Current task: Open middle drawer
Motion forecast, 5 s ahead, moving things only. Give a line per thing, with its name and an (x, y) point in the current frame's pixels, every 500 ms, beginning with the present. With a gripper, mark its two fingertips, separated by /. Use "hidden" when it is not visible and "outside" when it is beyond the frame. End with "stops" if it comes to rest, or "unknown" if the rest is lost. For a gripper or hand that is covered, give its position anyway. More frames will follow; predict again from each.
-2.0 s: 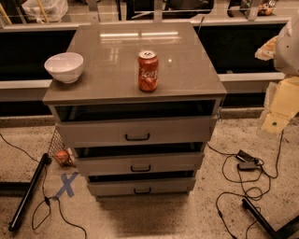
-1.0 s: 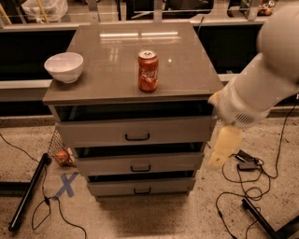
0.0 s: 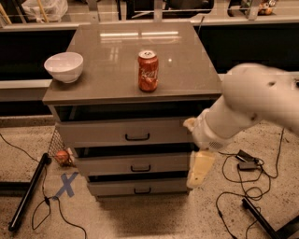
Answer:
robot gripper: (184, 123)/(190, 187) (179, 147)/(189, 209) (178, 155)/(186, 214) (178, 155)/(183, 212) (179, 155)/(181, 209) (181, 154)/(179, 206) (179, 150)/(176, 200) (180, 147)/(177, 193) (179, 144)/(177, 187) (177, 148)/(175, 177) (176, 153)/(174, 177)

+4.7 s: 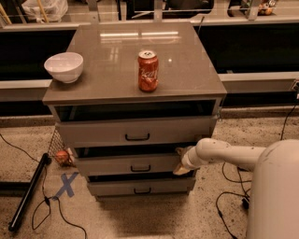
grey drawer with black handle: (140, 161) (139, 164) (139, 165) (139, 166) (139, 166) (139, 166) (139, 166) (139, 168) (139, 172) (139, 175) (139, 176)
robot gripper: (176, 149)/(174, 173) (176, 154)/(175, 178) (176, 157)/(175, 182) (176, 156)/(176, 187) (178, 150)/(178, 194) (176, 152)/(178, 191) (176, 156)/(178, 187) (176, 162)/(178, 183) (177, 169)/(181, 188) (178, 176)/(184, 198) (177, 171)/(186, 200)

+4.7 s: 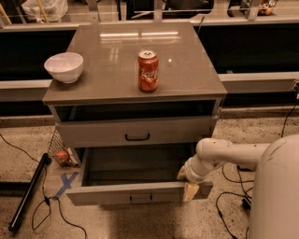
grey drawer with black handle: (139, 176) (139, 176) (139, 176) (139, 176) (139, 176) (139, 176) (139, 176) (139, 178) (140, 180) (140, 183) (140, 187)
robot gripper: (178, 178)/(185, 201) (177, 168)/(186, 199) (176, 158)/(187, 198) (176, 151)/(188, 192) (178, 159)/(183, 179) (177, 170)/(179, 175) (172, 178)/(174, 181) (174, 183)/(176, 185) (178, 186)/(181, 189) (181, 192)/(183, 195) (184, 198)/(186, 202)

